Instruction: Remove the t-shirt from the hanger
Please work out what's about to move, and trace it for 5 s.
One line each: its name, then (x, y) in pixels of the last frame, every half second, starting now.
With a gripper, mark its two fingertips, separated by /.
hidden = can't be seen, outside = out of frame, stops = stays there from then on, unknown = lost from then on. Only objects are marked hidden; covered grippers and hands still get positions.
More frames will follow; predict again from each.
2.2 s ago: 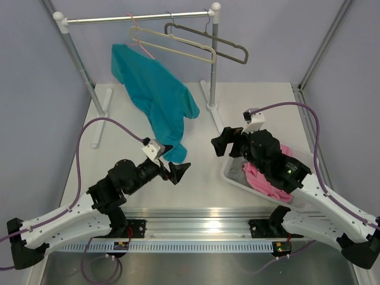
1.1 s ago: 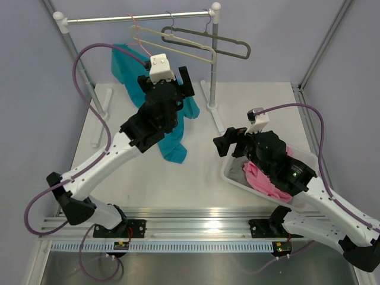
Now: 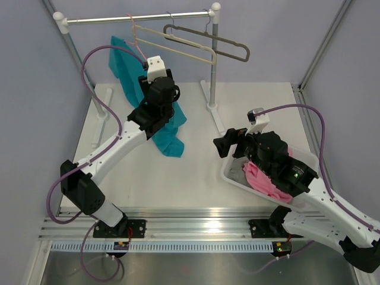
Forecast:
teal t-shirt: (148, 95) (149, 95) (149, 94) (148, 92) (145, 93) (145, 99) (149, 116) (152, 122) (151, 119) (151, 119) (148, 114)
pink hanger: (142, 61) (142, 60) (143, 60) (143, 60) (140, 60) (136, 61) (130, 63) (126, 68) (125, 76) (126, 73) (125, 60)
robot's left gripper: (150, 85)/(164, 81) (148, 82)/(162, 78) (151, 80)/(165, 76) (157, 80)/(172, 77) (154, 84)/(165, 82) (145, 86)/(145, 86) (136, 80)/(136, 80) (130, 83)/(130, 83) (127, 88)/(127, 88) (124, 85)/(124, 85) (128, 70)/(128, 70)

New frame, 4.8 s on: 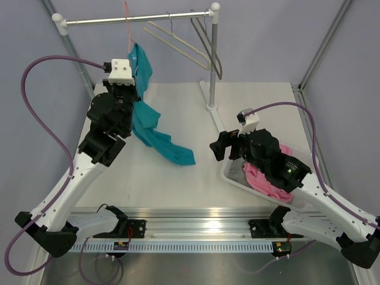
teal t-shirt: (151, 118) (142, 108) (140, 137) (158, 176) (161, 181) (161, 181) (178, 177) (202, 179) (205, 181) (205, 181) (210, 172)
pink hanger: (129, 62) (115, 56) (129, 93) (173, 156) (175, 161) (175, 160) (193, 157) (204, 158) (218, 161) (225, 160) (251, 156)
robot's left gripper: (129, 72)/(129, 72) (112, 72)/(112, 72) (110, 121)/(110, 121) (137, 169)/(137, 169) (136, 174)/(136, 174) (135, 171)/(135, 171) (131, 166)/(140, 191) (132, 164)/(144, 187) (142, 169)/(151, 193) (143, 167)/(143, 167) (134, 143)/(134, 143)
robot's right gripper: (211, 145)/(231, 138) (209, 148)/(228, 140) (205, 154)/(219, 141) (186, 134)/(195, 117) (167, 135)/(180, 124) (170, 140)/(171, 140) (194, 133)/(194, 132) (200, 133)/(201, 133) (213, 139)/(213, 139) (224, 138)/(224, 137) (254, 138)/(254, 137)

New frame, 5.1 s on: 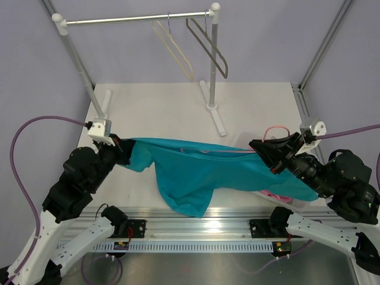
teal t-shirt: (211, 170) (206, 167) (208, 161) (209, 158) (205, 154) (193, 145) (190, 147) (183, 148) (166, 142) (151, 158) (153, 162)
pink hanger: (256, 156) (237, 151) (238, 136) (242, 135) (227, 119) (193, 93) (176, 85) (181, 96) (225, 136) (240, 147) (227, 162)
robot's left gripper: (134, 139)/(134, 139) (136, 133)/(136, 133) (140, 132)/(140, 132) (137, 122)/(137, 122) (132, 127)/(132, 127) (127, 131)/(127, 131) (131, 133)/(131, 133) (125, 130)/(125, 130) (102, 115)/(102, 115) (104, 120)/(104, 120) (121, 123)/(140, 122)
robot's right gripper: (250, 140)/(251, 140) (240, 141)/(240, 141) (225, 114)/(226, 113) (253, 126)/(254, 126) (232, 97)/(232, 97) (212, 69)/(213, 69) (201, 60)/(201, 60) (198, 71)/(198, 70) (243, 99)/(244, 99) (250, 101)/(250, 101) (226, 122)/(226, 122)

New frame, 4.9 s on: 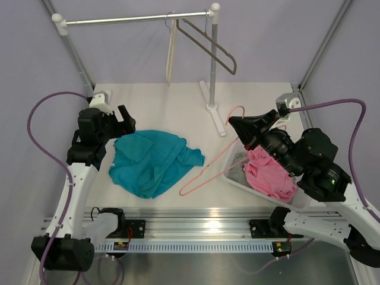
pink hanger: (230, 153) (217, 188) (237, 211) (239, 217) (235, 216) (235, 214) (220, 215) (210, 185) (193, 151) (158, 139) (122, 126)
robot's left gripper: (114, 124)/(135, 120) (147, 134)/(158, 148) (172, 154)/(167, 183) (209, 165)/(194, 192) (218, 181)/(208, 193) (208, 194)/(208, 194) (198, 196)/(198, 196) (196, 177)/(196, 177) (189, 159)/(189, 159) (159, 142)/(159, 142) (127, 123)/(127, 123)
robot's right gripper: (230, 117)/(230, 117) (202, 156)/(202, 156) (224, 210)/(224, 209) (215, 205)/(215, 204) (210, 202)/(209, 201) (216, 208)/(197, 194) (207, 173)/(206, 144) (219, 167)/(231, 145) (244, 143)/(267, 134) (252, 140)/(275, 134) (256, 145)/(278, 137)

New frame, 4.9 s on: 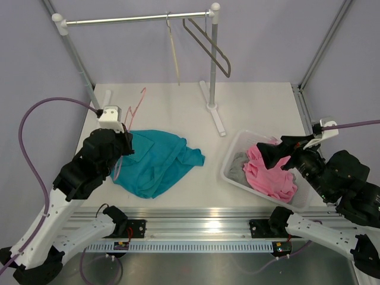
pink hanger: (125, 135) (113, 90) (102, 76) (102, 63) (104, 64) (103, 62) (100, 54) (104, 58) (109, 63) stops
robot's left gripper: (132, 134)/(132, 134) (118, 90)/(118, 90) (106, 70)/(106, 70) (105, 69)/(105, 69) (106, 69)/(106, 69) (105, 66)/(105, 66) (100, 53)/(100, 53) (104, 59)/(104, 59) (100, 60)/(107, 56) (92, 83)/(111, 77) (116, 123)/(137, 125)
robot's right gripper: (258, 142)/(281, 136) (236, 156)/(255, 146) (234, 162)/(251, 150) (236, 164)/(252, 151) (237, 164)/(253, 152) (237, 164)/(253, 152) (236, 164)/(253, 152) (236, 164)/(253, 152) (237, 165)/(253, 152) (232, 168)/(247, 153) (223, 164)/(240, 152)

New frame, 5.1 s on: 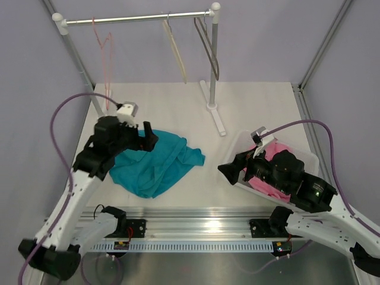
teal t-shirt: (153, 162) (153, 162) (158, 160) (175, 143) (188, 151) (198, 139) (249, 115) (252, 150) (246, 163) stops
robot's left gripper: (137, 134)/(157, 137) (149, 147)/(167, 150) (161, 151)/(170, 152) (175, 130)/(175, 130) (187, 134)/(187, 134) (194, 134)/(198, 139) (196, 129)/(203, 140) (179, 149)/(192, 157) (173, 152)/(187, 160) stops
robot's right gripper: (218, 166)/(235, 155) (219, 168)/(236, 158) (220, 168)/(237, 158) (205, 160)/(222, 150) (184, 151)/(200, 136) (199, 129)/(199, 129) (261, 105)/(261, 105) (255, 144)/(255, 144) (249, 164)/(250, 164) (253, 143)/(266, 154) (251, 137)/(251, 137)

